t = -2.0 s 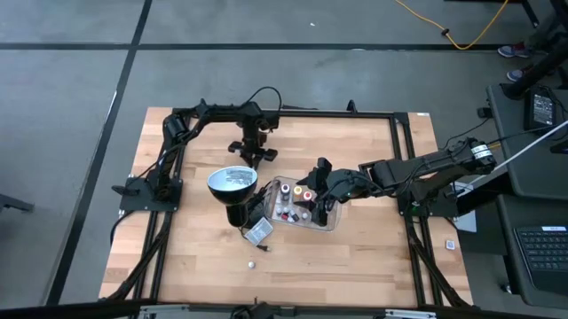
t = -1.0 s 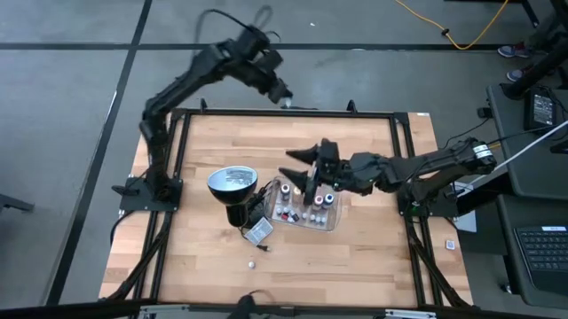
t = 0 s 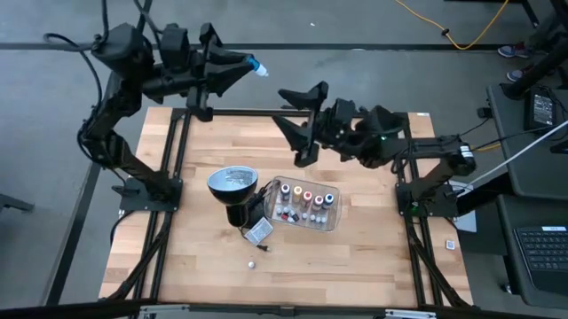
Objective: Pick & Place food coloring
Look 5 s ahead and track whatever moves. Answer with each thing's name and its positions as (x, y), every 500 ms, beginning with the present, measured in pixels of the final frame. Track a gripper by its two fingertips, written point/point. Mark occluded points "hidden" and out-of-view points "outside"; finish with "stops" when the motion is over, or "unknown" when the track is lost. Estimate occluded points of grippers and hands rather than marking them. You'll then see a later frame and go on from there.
blue food coloring bottle: (257, 66) (260, 64) (276, 72) (274, 74) (271, 75) (268, 81) (269, 102) (287, 138) hidden hidden hidden
robot's left gripper: (253, 58)/(253, 63) (255, 56)/(254, 62) (271, 63)/(271, 69) (272, 67)/(271, 72) (266, 66)/(266, 71) (265, 65)/(264, 74) (224, 50)/(222, 69) (204, 73)/(205, 92) (192, 79)/(194, 96) stops
robot's right gripper: (275, 114)/(281, 90) (279, 89)/(285, 61) (269, 90)/(276, 63) (271, 90)/(276, 66) (271, 85)/(274, 72) (271, 81)/(272, 75) (271, 98)/(273, 93) (289, 137)/(291, 134) (298, 184)/(299, 181) (298, 209)/(300, 207) (298, 212)/(299, 209)

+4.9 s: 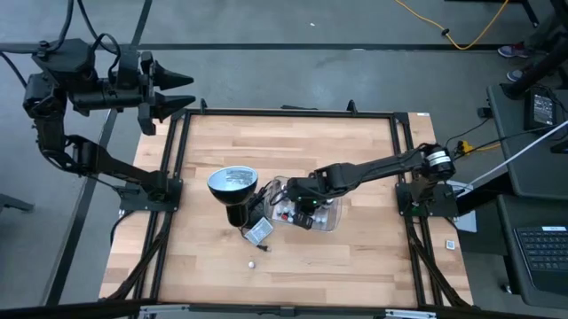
robot's left gripper: (194, 80)/(196, 97) (194, 81)/(196, 98) (194, 82)/(197, 98) (195, 83)/(197, 100) (192, 78)/(196, 95) (181, 90)/(190, 98) (212, 116)/(223, 124) (242, 163)/(254, 170) (254, 229)/(261, 242) (250, 309)/outside (235, 292)/(246, 303)
robot's right gripper: (299, 210)/(300, 207) (301, 215)/(301, 212) (301, 215)/(302, 210) (302, 216)/(303, 210) (296, 205)/(298, 199) (293, 200)/(295, 193) (299, 206)/(300, 198) (311, 228)/(312, 219) (316, 239)/(316, 230) stops

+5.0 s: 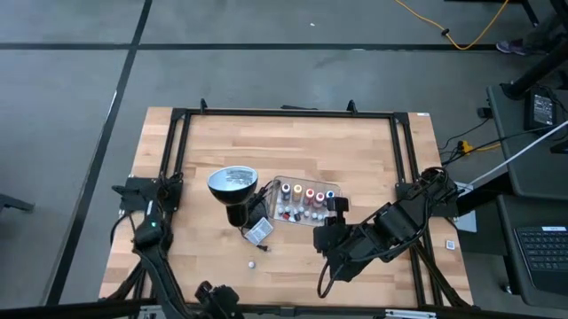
red food coloring bottle: (251, 265) (251, 265) (251, 265) (253, 264) (254, 264) (255, 264) (255, 264) (256, 265) (254, 267) (251, 272) (237, 242)
robot's left gripper: (235, 292)/(246, 303) (243, 281)/(253, 292) (246, 274)/(258, 281) (250, 266)/(262, 272) (254, 262)/(266, 268) (254, 260)/(266, 266) (257, 261)/(262, 264) (260, 266)/(264, 269) (257, 263)/(260, 267) (255, 271)/(257, 276) (249, 256)/(250, 261)
robot's right gripper: (318, 242)/(318, 233) (313, 240)/(313, 231) (312, 241)/(312, 231) (311, 241)/(312, 232) (312, 241)/(312, 232) (311, 242)/(311, 232) (309, 243)/(309, 234) (307, 241)/(308, 231) (309, 274)/(306, 263) (299, 278)/(291, 255) (290, 239)/(282, 218)

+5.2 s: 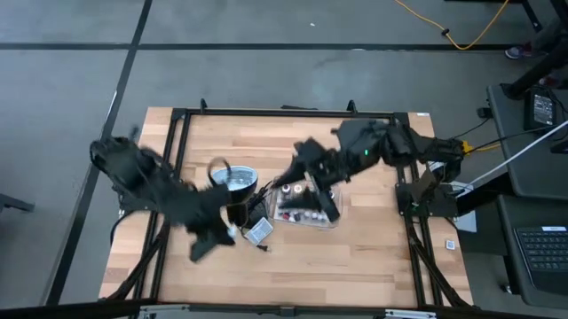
red food coloring bottle: (232, 230) (241, 188) (251, 145) (264, 140) (276, 135) (276, 135) (276, 135) (275, 135) (279, 138) (282, 148) (280, 159)
robot's left gripper: (235, 239)/(235, 243) (221, 185)/(221, 188) (254, 154)/(254, 157) (273, 145)/(273, 148) (276, 140)/(276, 143) (276, 139)/(276, 143) (276, 137)/(276, 141) (275, 138)/(276, 141) (268, 138)/(268, 149) (257, 94)/(261, 111) (180, 32)/(191, 57)
robot's right gripper: (280, 211)/(274, 192) (266, 163)/(263, 146) (266, 138)/(266, 124) (284, 127)/(286, 114) (279, 137)/(282, 124) (274, 137)/(276, 128) (275, 137)/(276, 131) (275, 137)/(275, 134) (276, 137)/(277, 135) (285, 145)/(286, 142) (280, 174)/(280, 170)

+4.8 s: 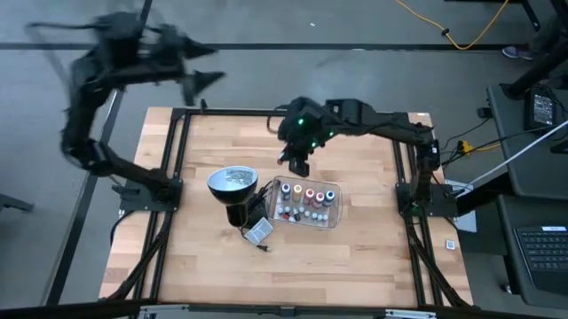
robot's left gripper: (219, 51)/(227, 73) (155, 31)/(168, 57) (159, 68)/(170, 91) (151, 80)/(160, 101) (163, 84)/(172, 104) (181, 99)/(187, 117) (178, 111)/(183, 128) (187, 120)/(190, 137) stops
robot's right gripper: (282, 159)/(282, 155) (278, 181)/(278, 178) (281, 187)/(281, 184) (305, 192)/(305, 189) (305, 189)/(305, 185) (297, 204)/(297, 200) stops

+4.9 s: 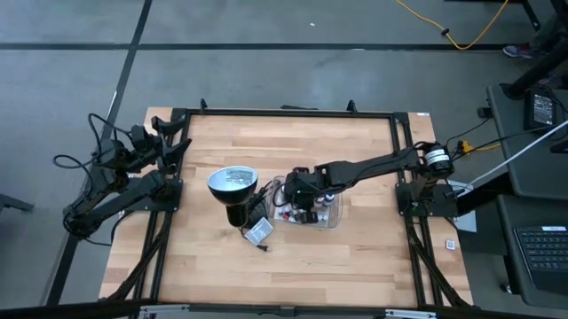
robot's left gripper: (188, 121)/(192, 138) (189, 123)/(192, 141) (189, 123)/(192, 141) (189, 123)/(192, 141) (189, 123)/(192, 141) (189, 123)/(192, 141) (189, 123)/(192, 141) (189, 123)/(192, 141) (185, 118)/(190, 137) (198, 120)/(204, 136) (199, 120)/(205, 137)
robot's right gripper: (293, 203)/(293, 200) (295, 207)/(294, 204) (292, 205)/(291, 202) (291, 206)/(290, 203) (291, 206)/(289, 200) (291, 206)/(290, 200) (287, 197)/(287, 191) (295, 174)/(297, 167) (324, 152)/(328, 147) (340, 153)/(344, 149) (347, 145)/(350, 142)

